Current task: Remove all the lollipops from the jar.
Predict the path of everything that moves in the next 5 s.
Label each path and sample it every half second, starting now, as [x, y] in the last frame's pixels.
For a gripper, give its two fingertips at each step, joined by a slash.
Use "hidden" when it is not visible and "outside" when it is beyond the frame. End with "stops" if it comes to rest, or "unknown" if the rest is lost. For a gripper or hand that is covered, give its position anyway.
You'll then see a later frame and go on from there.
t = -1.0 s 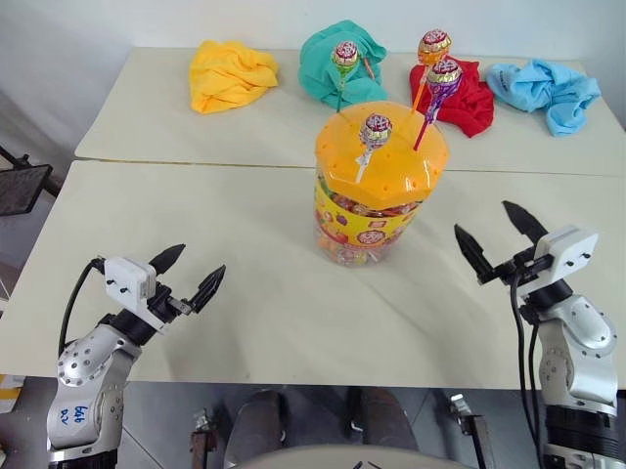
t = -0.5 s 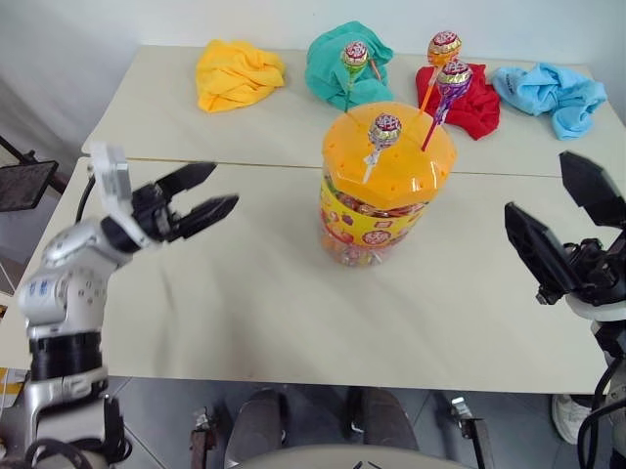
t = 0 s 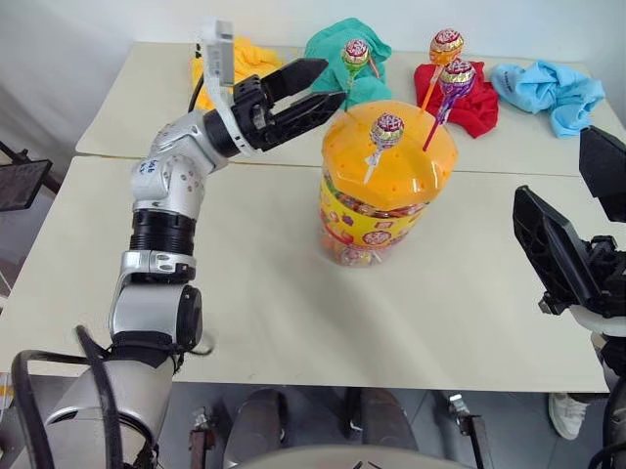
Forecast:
green lollipop: [354, 64] [363, 65] [229, 22] [158, 279] [148, 278] [161, 277] hidden [148, 284] [159, 278] hidden [147, 283]
white-stick lollipop: [383, 139] [387, 141] [378, 146] [395, 146] [392, 148] [403, 145] [392, 142] [286, 41] [204, 280] [233, 278] [223, 277]
purple lollipop: [453, 91] [459, 93] [448, 96] [462, 94] [463, 95] [472, 94] [464, 93] [452, 92] [472, 95] [464, 91] [456, 93]
orange lollipop: [443, 58] [447, 59] [437, 59] [445, 59] [446, 59] [456, 60] [446, 59] [434, 56] [457, 61] [446, 60] [440, 55]
left gripper: [328, 63]/[346, 95] [364, 82]/[369, 90] [245, 48]/[248, 52] [159, 285]/[163, 289] [142, 233]/[160, 257] [332, 138]/[332, 181] [397, 161]/[396, 180] [309, 66]/[314, 72] [209, 289]/[213, 293] [194, 238]/[206, 261] [225, 138]/[232, 168]
right gripper: [518, 187]/[586, 127] [549, 204]/[623, 150] [437, 282]/[482, 185] [418, 343]/[420, 265] [439, 287]/[464, 218] [501, 262]/[555, 203] [550, 239]/[624, 191] [462, 291]/[504, 198] [423, 325]/[424, 254] [430, 202]/[460, 147] [413, 140]/[452, 106]

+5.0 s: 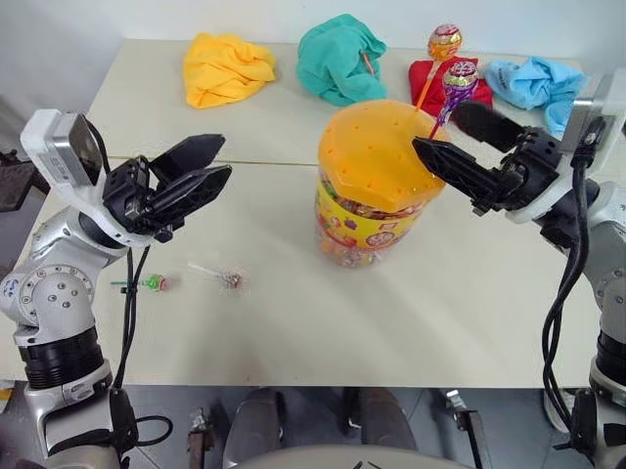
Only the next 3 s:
purple lollipop: [456, 93] [531, 128] [562, 222] [536, 266] [529, 277] stops
orange lollipop: [440, 55] [446, 56] [434, 55] [427, 54] [443, 70] [508, 149] [573, 229]
left gripper: [225, 138]/[232, 168] [252, 174]/[253, 210] [275, 203]/[273, 243] [265, 190]/[268, 225] [230, 138]/[237, 163] [257, 181]/[260, 212] [285, 223]/[283, 261]
right gripper: [413, 140]/[452, 106] [502, 162]/[519, 146] [555, 241]/[561, 236] [519, 244]/[536, 230] [466, 117]/[486, 92] [514, 184]/[526, 169] [561, 250]/[565, 245]

